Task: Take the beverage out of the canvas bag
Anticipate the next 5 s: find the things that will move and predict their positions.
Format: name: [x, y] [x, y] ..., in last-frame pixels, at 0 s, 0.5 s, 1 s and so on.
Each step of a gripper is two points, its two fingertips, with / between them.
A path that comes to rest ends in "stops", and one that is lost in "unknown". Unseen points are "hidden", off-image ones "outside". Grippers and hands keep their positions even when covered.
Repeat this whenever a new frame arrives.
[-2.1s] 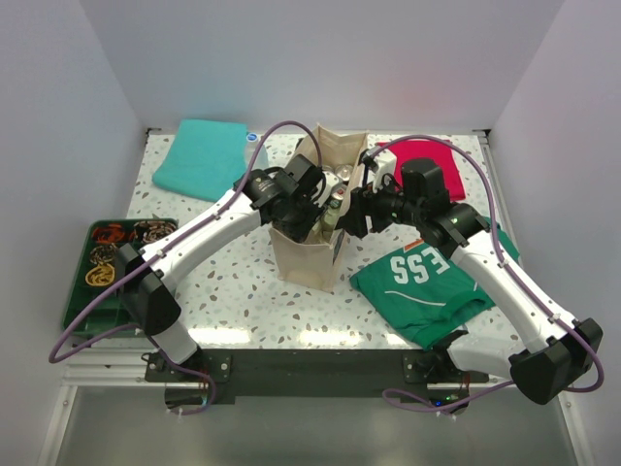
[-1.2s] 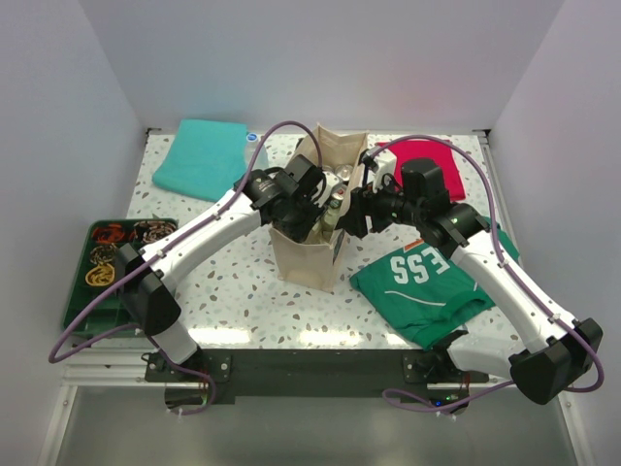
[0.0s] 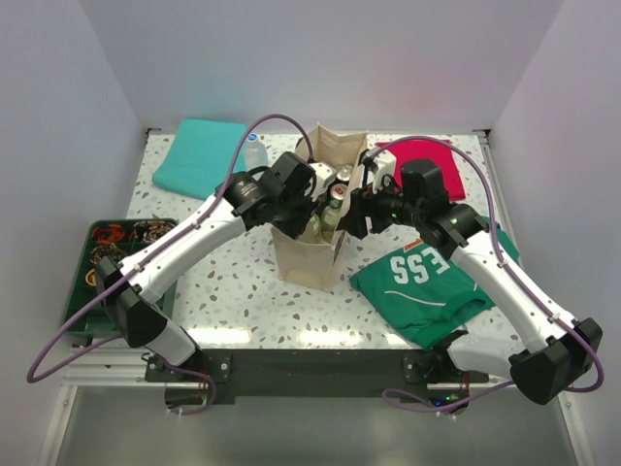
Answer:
robot's left gripper: [293, 223]/[303, 230] [291, 219]/[301, 227] [299, 205]/[299, 205] [300, 202]/[304, 205] [305, 210]/[320, 222] [301, 212]/[321, 229] [299, 222]/[318, 237] stops

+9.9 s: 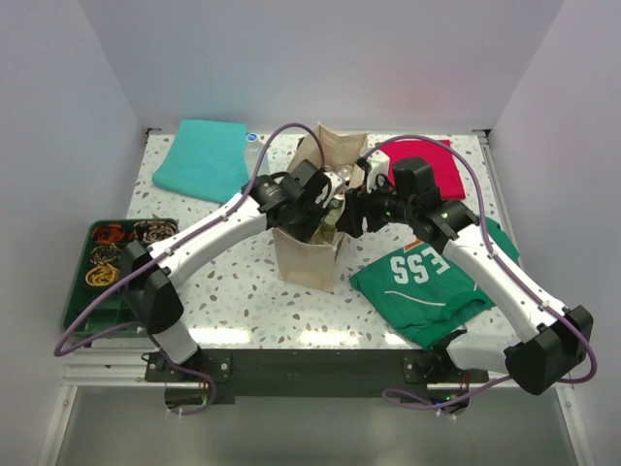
clear plastic water bottle with blue cap: hidden hidden hidden hidden [296, 217] [296, 200] [295, 177] [289, 163] hidden hidden [263, 180]
robot's left gripper: [298, 228]/[309, 237] [301, 221]/[312, 230] [301, 215]/[313, 223] [299, 211]/[310, 219] [291, 194]/[304, 202] [294, 166]/[308, 175] [287, 153]/[301, 162] [267, 135]/[284, 144] [231, 131]/[250, 137] [227, 142]/[243, 146] [252, 157]/[265, 161]

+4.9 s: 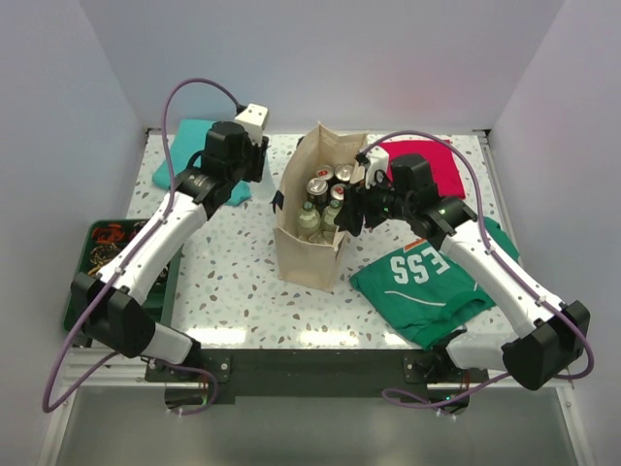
clear plastic water bottle with blue cap: [261, 181] [272, 174] [277, 170] [280, 167] [282, 166] [282, 165] [282, 165] hidden hidden [282, 165] [282, 165]
robot's left gripper: [248, 157]/[262, 161] [270, 164]/[282, 168] [277, 153]/[288, 158] [276, 150]/[287, 155] [268, 140]/[290, 149] [264, 135]/[292, 147] [258, 117]/[291, 131] [309, 164]/[335, 189] [307, 181]/[332, 204] [318, 194]/[340, 217] [327, 191]/[348, 214]
robot's right gripper: [335, 220]/[354, 209] [336, 219]/[355, 208] [338, 219]/[358, 207] [338, 219]/[358, 207] [338, 219]/[358, 208] [338, 220]/[358, 208] [340, 211]/[358, 204] [347, 221]/[355, 218] [347, 226]/[355, 222] stops

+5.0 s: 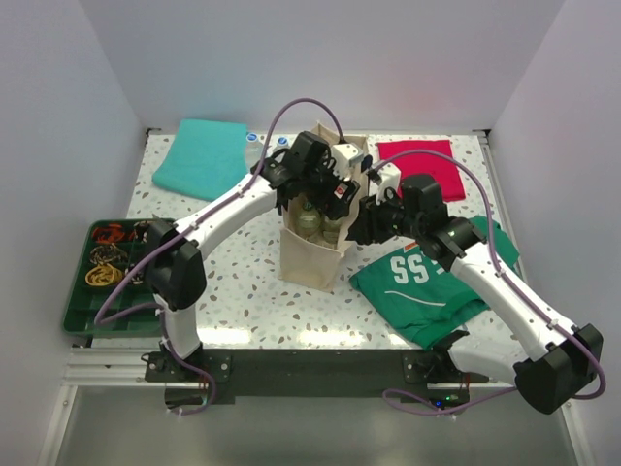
robot's left gripper: [327, 191]/[348, 213] [329, 192]/[347, 211] [331, 199]/[344, 212] [335, 202]/[341, 209] [335, 202]/[342, 209] [334, 204]/[340, 211] [333, 207]/[339, 214] [330, 212]/[336, 219] [327, 213]/[334, 220] [327, 210]/[334, 217] [329, 196]/[336, 203]

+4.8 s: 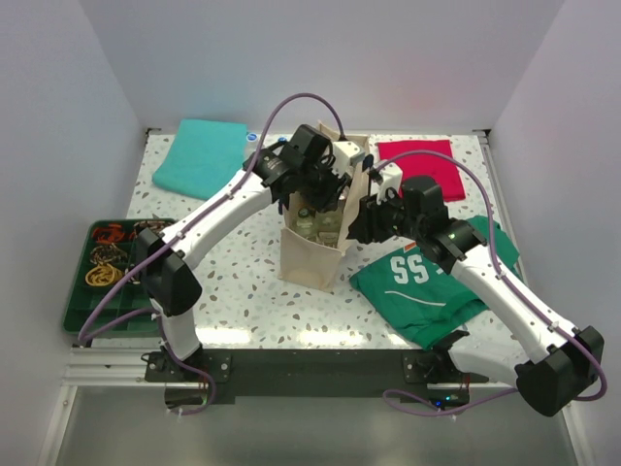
clear glass bottle with green cap: [328, 220] [328, 213] [322, 195] [311, 181] [294, 171] [270, 170] [249, 169] [251, 181] [258, 183] [260, 188] [260, 188]
robot's left gripper: [329, 200]/[336, 207] [328, 191]/[335, 199] [323, 171]/[332, 179] [310, 155]/[319, 164] [290, 132]/[301, 140] [265, 118]/[277, 124] [244, 139]/[256, 144] [244, 156]/[255, 159] [252, 160]/[262, 163] stops

